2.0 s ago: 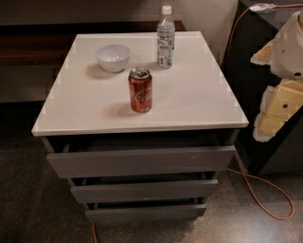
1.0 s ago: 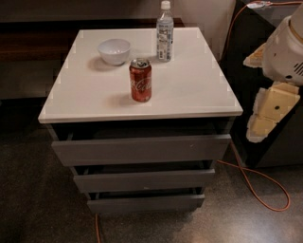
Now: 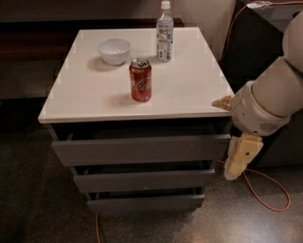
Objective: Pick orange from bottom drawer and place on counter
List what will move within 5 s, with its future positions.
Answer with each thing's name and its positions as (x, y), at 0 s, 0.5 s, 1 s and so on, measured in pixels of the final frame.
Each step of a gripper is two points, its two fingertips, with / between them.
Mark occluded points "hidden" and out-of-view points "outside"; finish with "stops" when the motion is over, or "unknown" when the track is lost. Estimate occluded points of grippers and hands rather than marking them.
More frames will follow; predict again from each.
robot gripper with yellow fingers: (213, 104)/(229, 178) (201, 121)/(224, 193) (195, 135)/(222, 203) (194, 138)/(221, 204) (191, 154)/(217, 216) (188, 169)/(212, 227) (187, 177)/(207, 230) (186, 185)/(203, 234) (184, 192)/(199, 239) (182, 198)/(194, 241) (179, 201)/(191, 241)

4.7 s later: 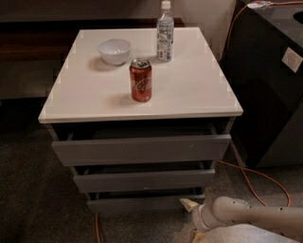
grey drawer: (146, 200) (146, 200) (146, 194) (145, 184) (145, 181) stops
robot gripper with yellow fingers: (181, 200)/(193, 241) (178, 202)/(189, 241) (177, 202)/(187, 241) (177, 201)/(186, 241) (177, 200)/(185, 241) (174, 195)/(182, 236) (174, 188)/(180, 226) (173, 179)/(179, 215) (171, 174)/(176, 209) (168, 172)/(172, 203) (166, 176)/(167, 193)

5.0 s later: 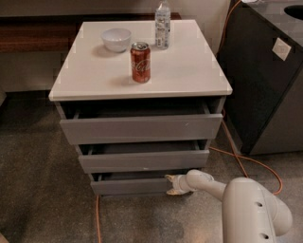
orange: hidden hidden hidden hidden hidden hidden hidden hidden (153, 176) (152, 185) (152, 188)
grey drawer: (145, 181) (145, 182) (145, 182) (145, 184) (146, 186) (146, 187) (146, 189) (146, 191) (146, 193) (146, 196) (146, 198)
robot gripper with yellow fingers: (166, 176)/(167, 193) (165, 176)/(166, 189) (165, 178)/(166, 188) (165, 180)/(166, 191) (166, 184)/(167, 195) (166, 188)/(167, 198) (166, 190)/(167, 201) (166, 193)/(167, 205) (166, 197)/(168, 208) (166, 203)/(168, 214) (166, 209)/(168, 220)

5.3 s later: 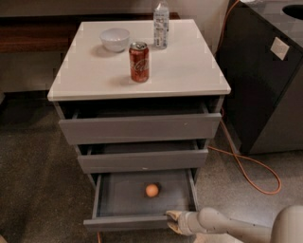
orange: (152, 190) (154, 194) (154, 195) (153, 200) (155, 203) (156, 202) (156, 204) (153, 206) (153, 206) (153, 202) (153, 199)
grey drawer: (145, 200) (146, 202) (146, 203) (146, 204) (147, 206) (147, 209) (147, 209) (147, 209) (147, 209) (147, 207) (146, 205)
robot gripper with yellow fingers: (166, 213)/(168, 224) (167, 216)/(168, 226) (167, 220)/(168, 230) (167, 222)/(168, 232) (168, 226)/(169, 236) (169, 228)/(171, 241) (172, 224)/(176, 241) (172, 206)/(181, 241) (171, 198)/(180, 241) (169, 193)/(178, 236) (167, 189)/(176, 230)

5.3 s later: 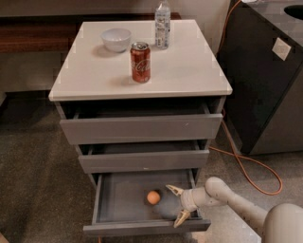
robot gripper with yellow fingers: (166, 186)/(175, 226) (165, 182)/(174, 223) (165, 179)/(173, 219) (163, 178)/(168, 217) (160, 177)/(163, 215) (159, 177)/(159, 214) (157, 178)/(156, 213) (156, 179)/(153, 213) (155, 181)/(152, 210) (154, 183)/(152, 206) (153, 186)/(151, 201)

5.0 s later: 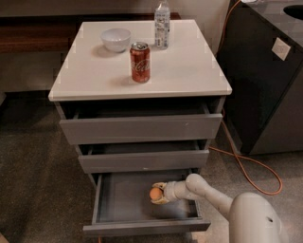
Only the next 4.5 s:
orange: (156, 194) (159, 192) (161, 191) (165, 190) (167, 189) (168, 185) (170, 174) (171, 164) (176, 141) (180, 118)
robot gripper with yellow fingers: (153, 186)/(151, 201) (154, 184)/(154, 201) (156, 182)/(157, 200) (159, 180)/(161, 200) (161, 179)/(163, 200) (161, 175)/(164, 196) (162, 164)/(165, 187) (162, 152)/(167, 178) (165, 130)/(171, 156) (169, 105)/(175, 133)

